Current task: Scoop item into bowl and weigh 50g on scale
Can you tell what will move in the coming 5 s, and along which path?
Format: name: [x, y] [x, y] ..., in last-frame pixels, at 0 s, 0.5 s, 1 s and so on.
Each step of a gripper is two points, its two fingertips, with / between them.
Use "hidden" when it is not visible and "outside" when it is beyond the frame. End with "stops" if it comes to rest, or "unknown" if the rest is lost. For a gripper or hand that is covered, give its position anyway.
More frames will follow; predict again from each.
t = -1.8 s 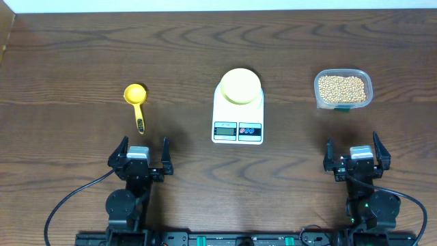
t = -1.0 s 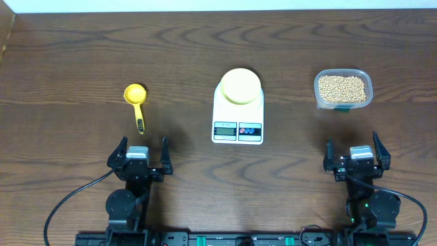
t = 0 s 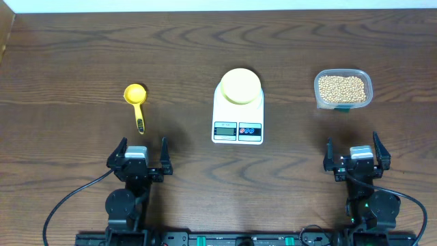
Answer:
yellow measuring scoop: [137, 105] [137, 105] [137, 105] [137, 105] [137, 105] [137, 105] [137, 104] [138, 103] [139, 103] [141, 102] [141, 91]
robot's left gripper: [127, 138]/[163, 139] [120, 118]/[160, 120] [121, 78]/[159, 79] [106, 83]/[139, 78] [98, 86]/[127, 81] [108, 92]/[128, 89] [115, 92]/[131, 90] [121, 90]/[130, 89] [125, 97]/[133, 95] [128, 97]/[131, 96] [125, 84]/[126, 84]

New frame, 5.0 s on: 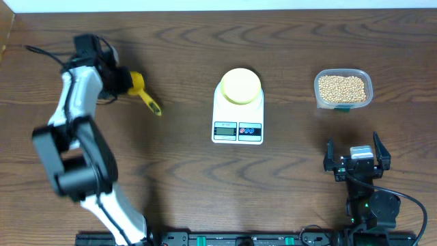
yellow measuring scoop: [141, 91] [152, 72] [163, 56] [174, 58] [189, 62] [200, 66] [204, 65] [205, 61] [213, 59] [232, 61] [247, 71]
robot's left gripper: [125, 84]/[126, 84] [131, 41]/[133, 40] [145, 46]/[147, 46] [158, 46]/[159, 46] [169, 55]/[170, 54] [183, 62]/[184, 61] [187, 58]/[188, 57] [187, 52]/[188, 52] [198, 52]/[199, 51] [217, 54]/[218, 53] [228, 68]/[230, 67]
robot's right gripper: [330, 139]/[371, 134] [330, 139]/[371, 134] [330, 139]/[371, 134] [330, 139]/[371, 134] [330, 139]/[371, 134] [316, 142]/[355, 130] [301, 153]/[335, 130] [298, 126]/[324, 99] [289, 102]/[300, 79] [276, 90]/[284, 84] [259, 83]/[268, 80]

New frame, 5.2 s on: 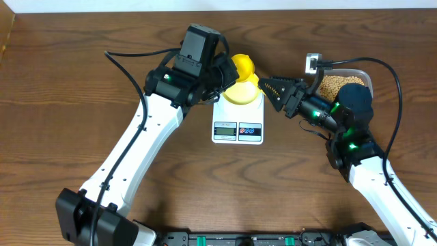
yellow measuring scoop: [252, 77] [256, 79] [258, 76] [260, 78] [269, 85] [289, 85] [317, 73] [340, 63] [340, 64] [339, 70] [335, 76]
robot's left gripper: [233, 73]/[234, 73] [238, 76]/[240, 75] [240, 73]/[241, 72] [236, 76]/[246, 69] [231, 66]/[249, 57] [195, 60]/[216, 54] [203, 74]/[226, 73] [232, 109]/[235, 110] [244, 122]/[245, 122] [250, 119]/[251, 120] [253, 121]/[255, 121]
robot's right gripper: [261, 81]/[269, 80] [262, 82]/[268, 81] [263, 82]/[268, 81] [266, 82]/[266, 82] [270, 88]/[270, 88] [300, 72]/[300, 72] [334, 60]/[334, 60] [337, 62]/[337, 62] [338, 64]/[338, 64] [337, 68]/[337, 68] [329, 74]/[329, 74]

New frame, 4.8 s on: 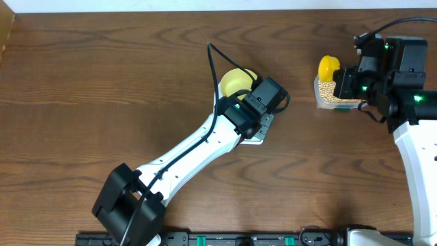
robot's left gripper: [252, 117]/[253, 117] [251, 129]/[252, 130] [241, 125]/[242, 125] [241, 125]/[243, 126] [240, 129]/[241, 129] [240, 129]/[241, 130] [241, 129]/[242, 129] [242, 130]/[243, 130] [241, 131]/[242, 132] [235, 121]/[239, 124] [227, 125]/[234, 128]

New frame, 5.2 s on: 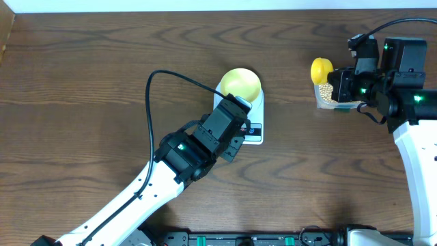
robot's left gripper: [223, 123]/[237, 132] [211, 124]/[240, 143] [211, 124]/[240, 143] [202, 120]/[229, 143] [179, 105]/[205, 128] [186, 102]/[209, 129] [183, 99]/[206, 127] [182, 101]/[204, 129] [176, 100]/[197, 128] [179, 103]/[199, 130] [179, 103]/[198, 131]

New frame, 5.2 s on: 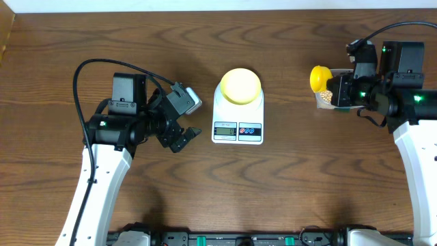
yellow measuring scoop: [330, 85] [330, 92] [329, 98] [335, 99] [362, 77] [379, 58] [378, 68] [373, 72] [365, 77] [361, 88] [354, 90]
robot's right gripper: [328, 83]/[328, 83] [328, 83]/[328, 83] [327, 90]/[327, 90] [330, 100]/[330, 100] [361, 75]/[361, 75] [378, 57]/[378, 57] [376, 68]/[376, 68] [370, 72]/[370, 72] [363, 77]/[363, 77] [359, 92]/[359, 92] [344, 95]/[344, 95]

